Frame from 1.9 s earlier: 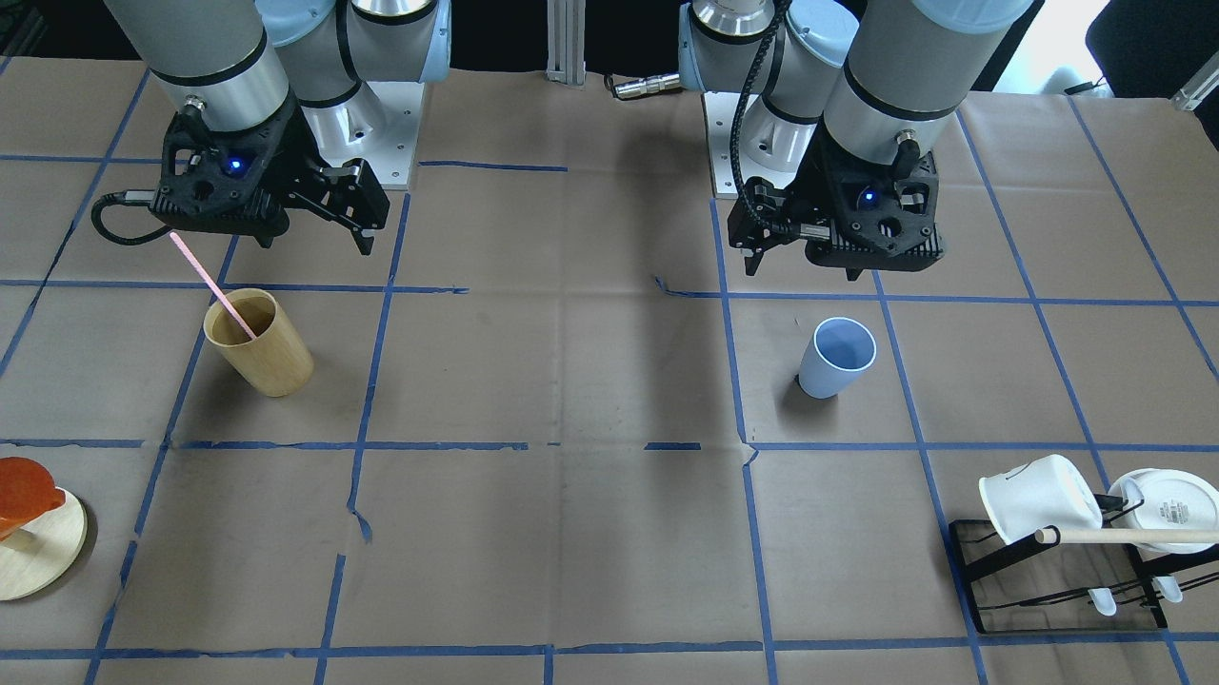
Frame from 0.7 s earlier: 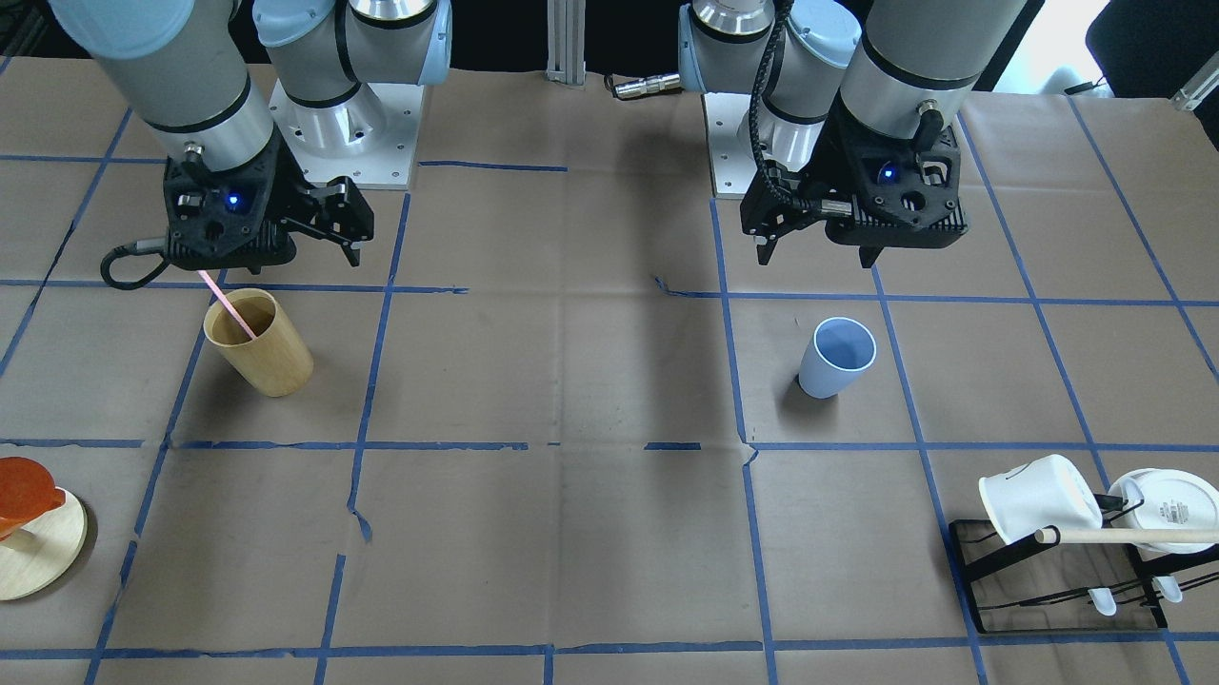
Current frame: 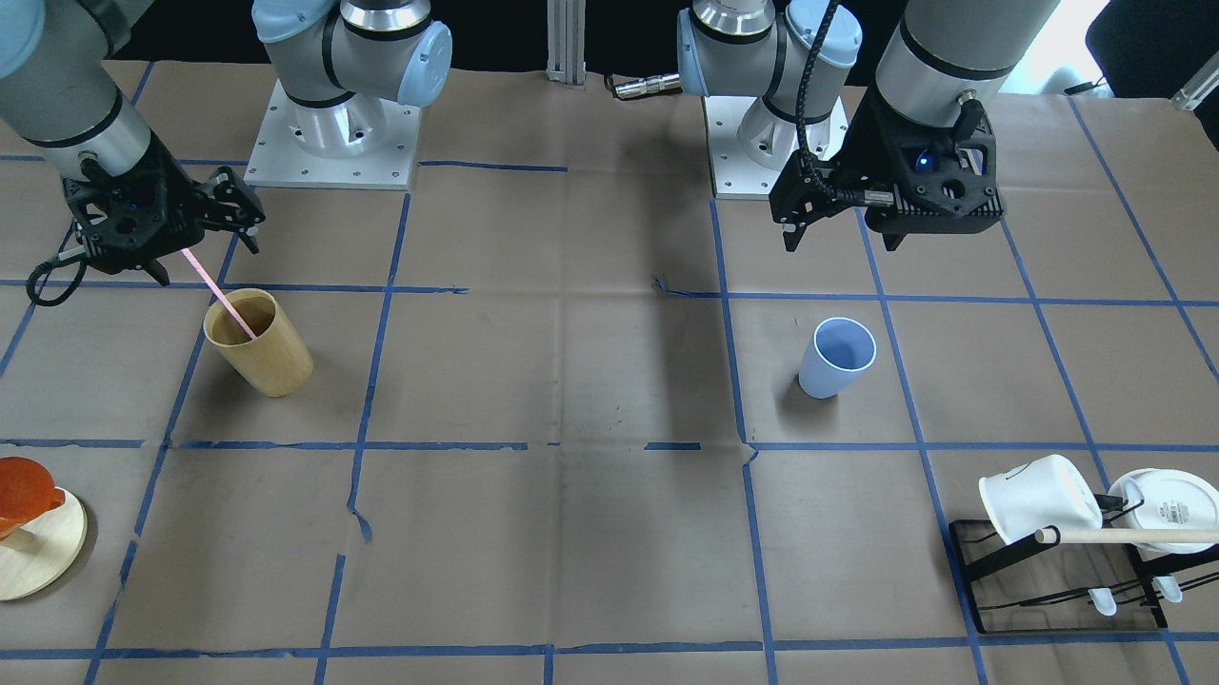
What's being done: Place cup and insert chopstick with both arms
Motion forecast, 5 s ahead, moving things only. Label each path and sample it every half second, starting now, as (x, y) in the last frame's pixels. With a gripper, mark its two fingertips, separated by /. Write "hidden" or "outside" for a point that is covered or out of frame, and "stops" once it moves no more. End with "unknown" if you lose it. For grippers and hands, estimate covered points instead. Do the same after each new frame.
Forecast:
light blue cup: (836, 358) (836, 358) (836, 358) (836, 358) (836, 358) (836, 358) (836, 358) (836, 358) (833, 359) (806, 366) (714, 390)
pink chopstick: (225, 301) (225, 301) (225, 301) (225, 301) (225, 301) (225, 301) (225, 301) (225, 301) (225, 303) (218, 301) (193, 283)
robot's left gripper: (883, 245)/(793, 245) (878, 233)/(790, 233) (878, 239)/(790, 238) (865, 282)/(783, 276) (900, 312)/(826, 308) (920, 336)/(851, 332) (914, 345)/(847, 342) (900, 349)/(837, 345) (878, 353)/(844, 351) (863, 357)/(860, 357) (783, 374)/(779, 374)
robot's right gripper: (257, 251)/(175, 279) (241, 239)/(169, 274) (236, 242)/(165, 274) (231, 246)/(156, 272) (233, 253)/(159, 276) (233, 258)/(166, 279) (228, 262)/(181, 277) (221, 267)/(195, 275) (216, 271)/(206, 274) (202, 263)/(194, 265) (172, 235)/(164, 237)

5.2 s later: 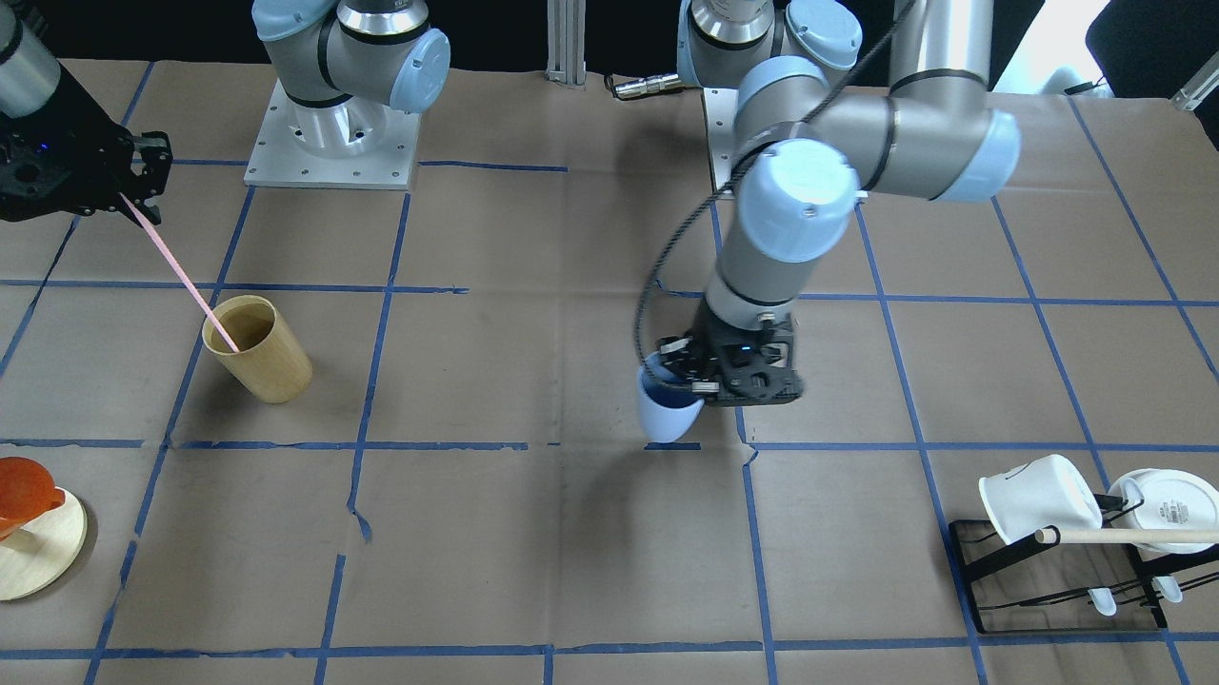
light blue cup: (668, 401) (573, 411) (570, 415) stops
pink chopstick: (181, 274) (157, 263) (182, 269) (206, 275) (286, 269) (356, 272) (424, 276) (469, 289) (500, 309) (523, 329) (531, 345)
robot's left gripper: (707, 386)/(704, 386) (608, 399)/(604, 399) (598, 412)/(594, 412) (628, 403)/(580, 403) (722, 339)/(637, 336) (820, 294)/(730, 292) (870, 249)/(780, 249) (903, 229)/(815, 230) stops
robot's right gripper: (155, 220)/(147, 222) (126, 200)/(117, 202) (121, 202)/(113, 204) (162, 211)/(154, 214) (256, 203)/(247, 205) (343, 196)/(335, 198) (415, 206)/(407, 207) (461, 213)/(454, 212) (500, 230)/(493, 229) (511, 263)/(504, 262) (517, 286)/(510, 285)

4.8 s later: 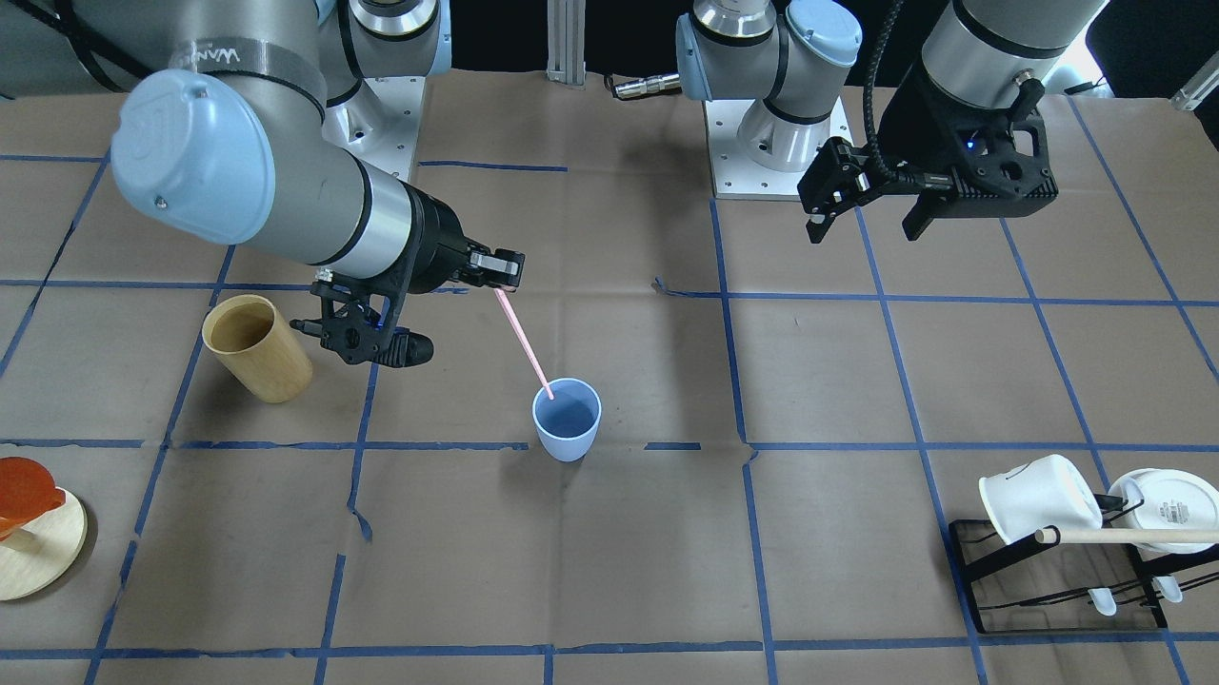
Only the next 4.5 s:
pink chopstick: (526, 342) (540, 348) (550, 355) (548, 365) (546, 376) stops
robot's right gripper: (514, 279)/(507, 278) (525, 288)/(518, 287) (538, 293)/(532, 291) (542, 301)/(530, 298) (559, 309)/(495, 295) (494, 288)/(423, 286) (436, 252)/(365, 256) (368, 248)/(278, 247) (362, 230)/(271, 228) (375, 225)/(286, 223)

